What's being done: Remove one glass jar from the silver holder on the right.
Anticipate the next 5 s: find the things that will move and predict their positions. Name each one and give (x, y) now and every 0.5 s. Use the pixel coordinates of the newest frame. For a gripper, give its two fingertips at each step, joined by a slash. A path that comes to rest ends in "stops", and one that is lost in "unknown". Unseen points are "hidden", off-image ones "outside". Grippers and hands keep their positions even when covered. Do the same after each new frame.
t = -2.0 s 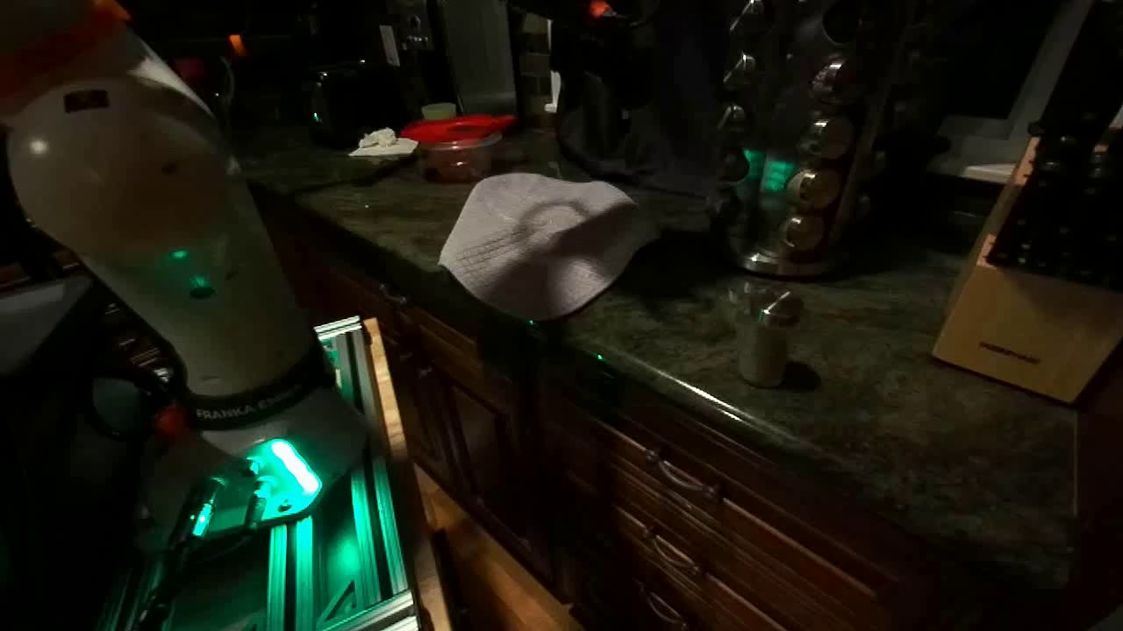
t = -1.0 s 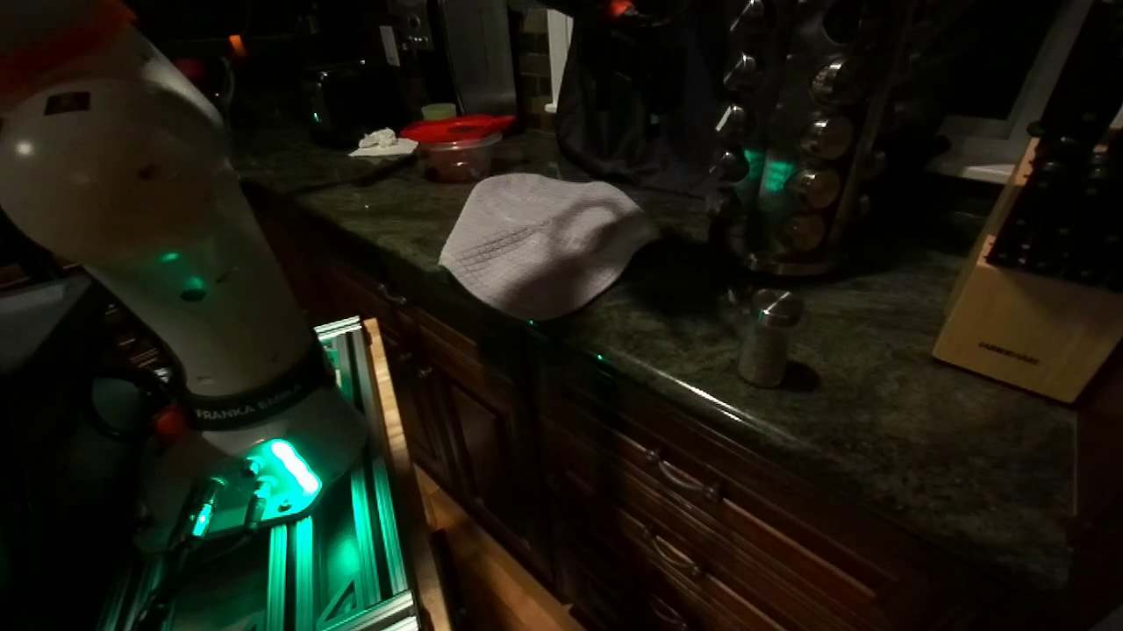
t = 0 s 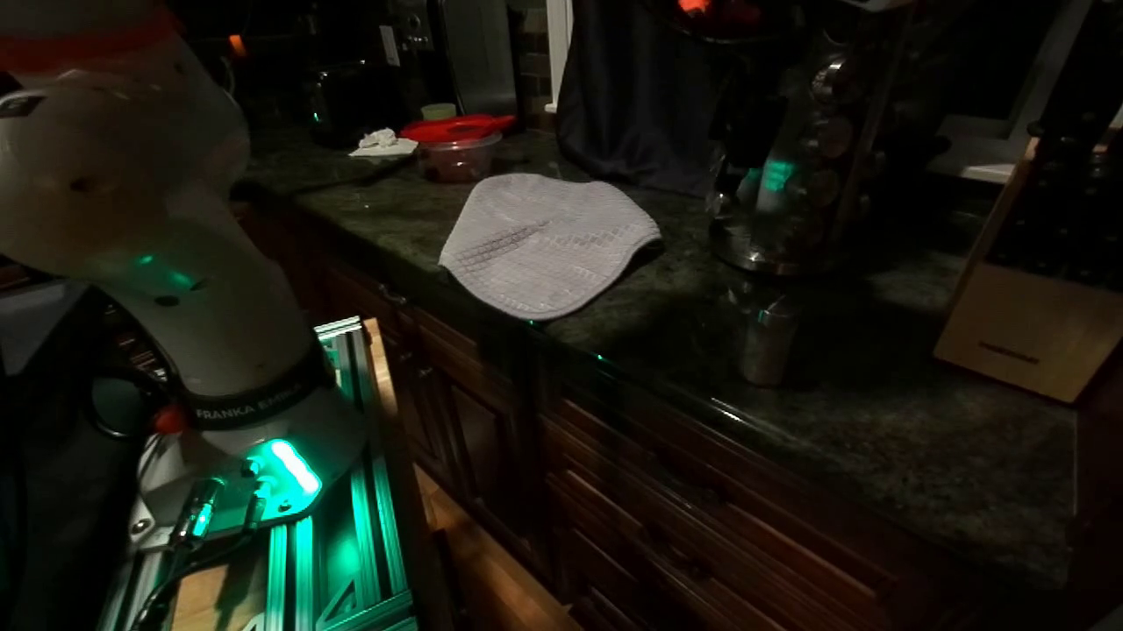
black robot gripper: (737, 179)/(697, 144) (749, 208)/(716, 169) (764, 229)/(734, 187) (785, 237)/(748, 196) (805, 245)/(763, 204) (819, 250)/(773, 210) stops

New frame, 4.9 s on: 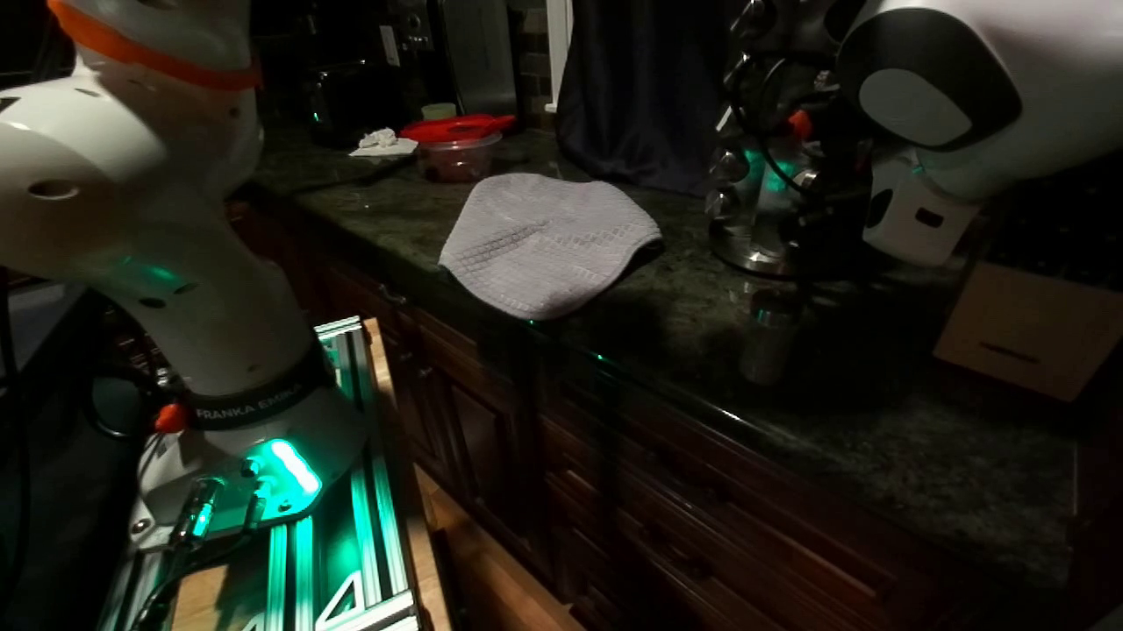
glass spice jar with silver lid: (802, 224) (802, 224) (802, 224) (803, 224) (805, 224) (809, 225) (818, 226) (828, 226) stops
silver spice rack: (809, 123) (809, 123) (809, 123) (810, 123) (812, 123) (815, 123) (823, 123) (833, 123) stops
black robot gripper: (823, 244)/(774, 209) (821, 242)/(779, 214) (816, 237)/(790, 221) (817, 239)/(791, 223) (820, 240)/(794, 224) (823, 241)/(797, 225) (833, 242)/(807, 226) (844, 242)/(818, 226) stops

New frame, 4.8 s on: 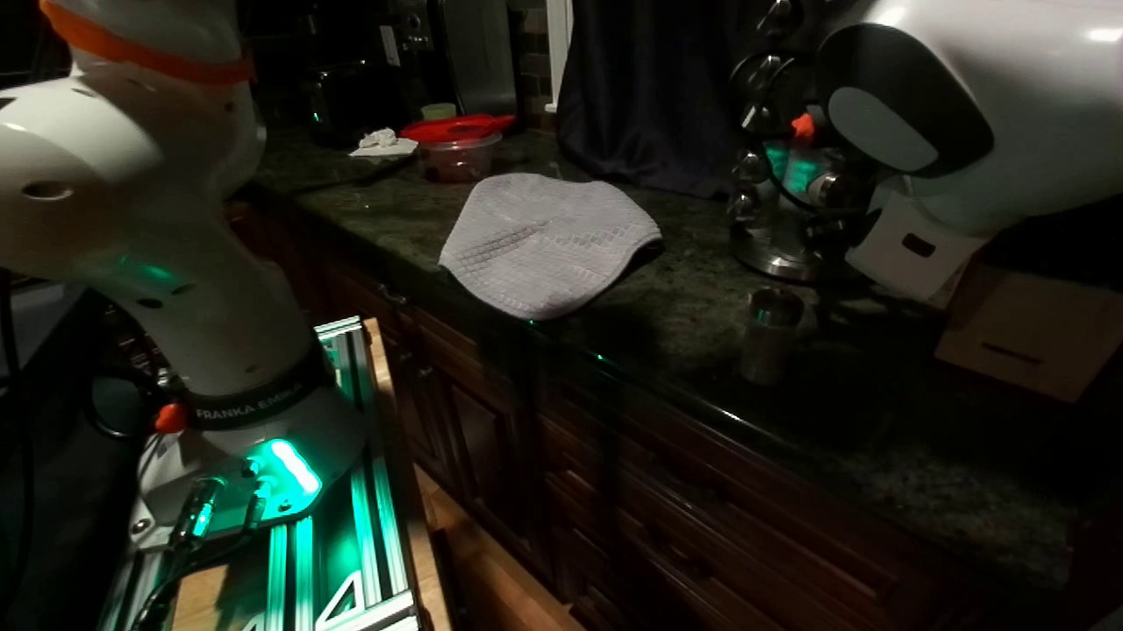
silver spice rack: (832, 124) (835, 126) (839, 128) (843, 129) (847, 131) stops

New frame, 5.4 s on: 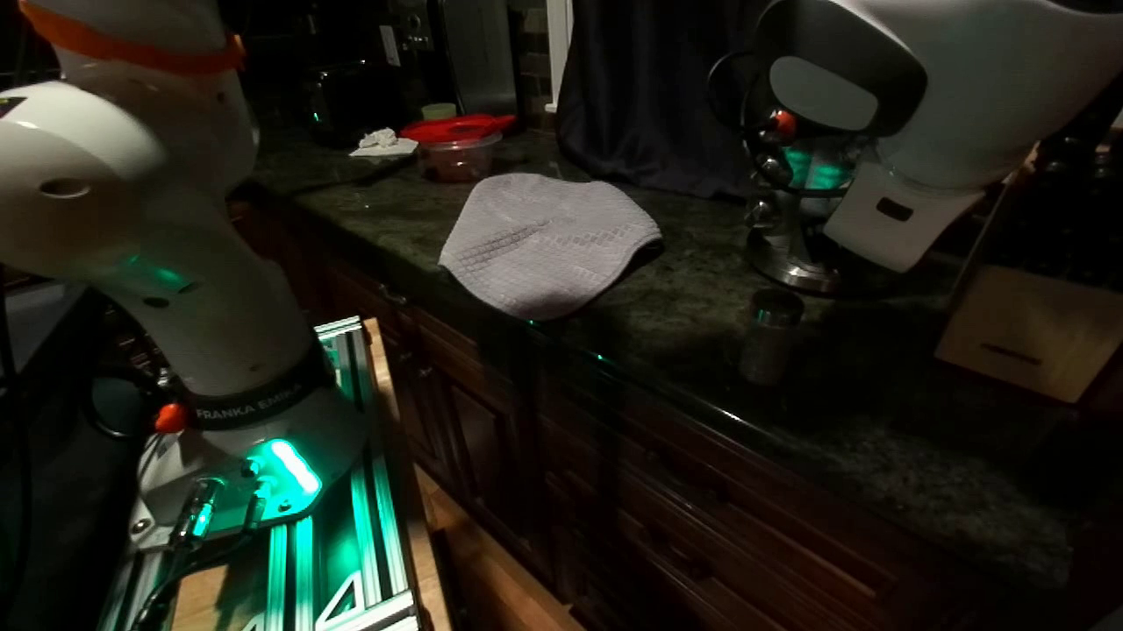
glass spice jar with silver lid: (833, 237) (835, 238) (836, 241) (838, 245) (839, 247) (843, 250) (850, 254) (855, 258) (859, 262) (855, 264) (850, 267)
black robot gripper: (848, 252)/(819, 237) (850, 254)/(822, 238) (853, 258)/(825, 242) (856, 263)/(828, 247) (857, 265)/(829, 249) (862, 267)/(833, 252) (869, 272)/(841, 256) stops

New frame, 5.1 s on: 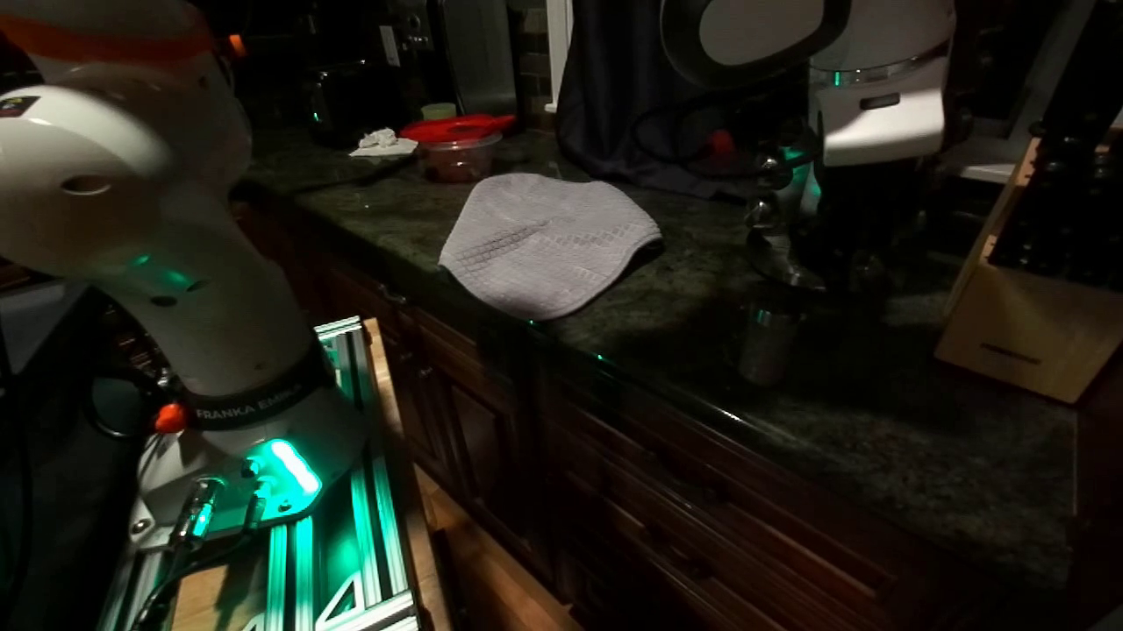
glass spice jar with silver lid: (849, 268) (815, 262) (779, 253) (757, 246) (737, 243) (730, 248) (738, 261) (742, 269) stops
black robot gripper: (869, 279)/(842, 263) (834, 270)/(809, 254) (797, 260)/(777, 244) (777, 252)/(761, 236) (755, 245)/(744, 230) (745, 249)/(738, 231) (746, 264)/(743, 242) (748, 272)/(747, 249) (750, 274)/(750, 251) (751, 261)/(752, 239) (752, 249)/(754, 227)

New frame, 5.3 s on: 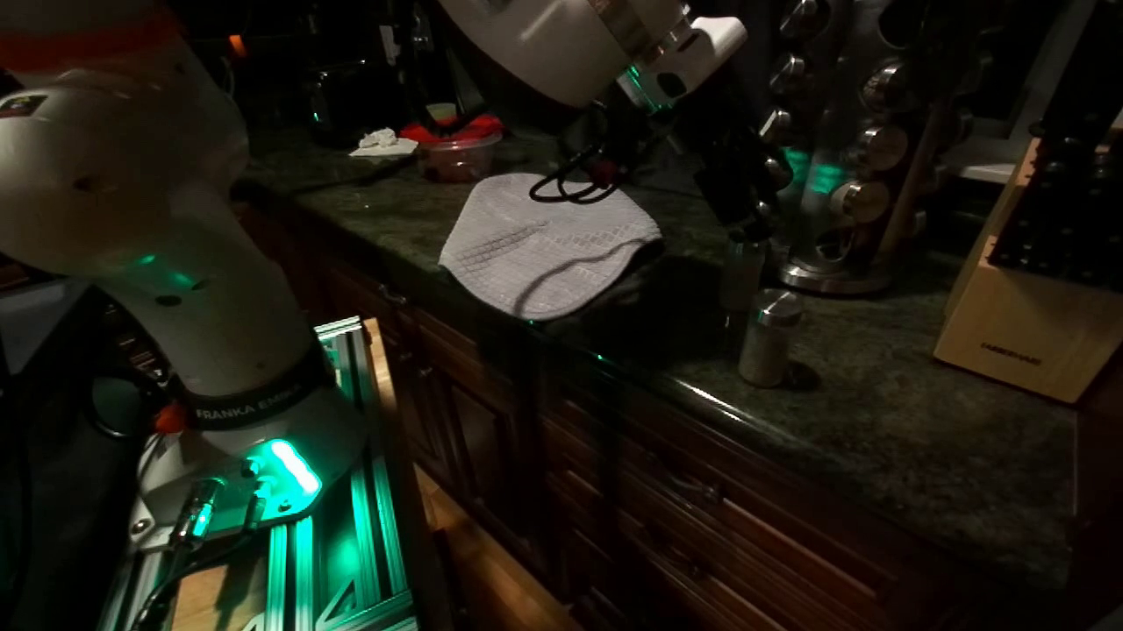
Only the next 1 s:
black robot gripper: (753, 242)/(755, 221) (765, 208)/(754, 181) (778, 173)/(753, 142)

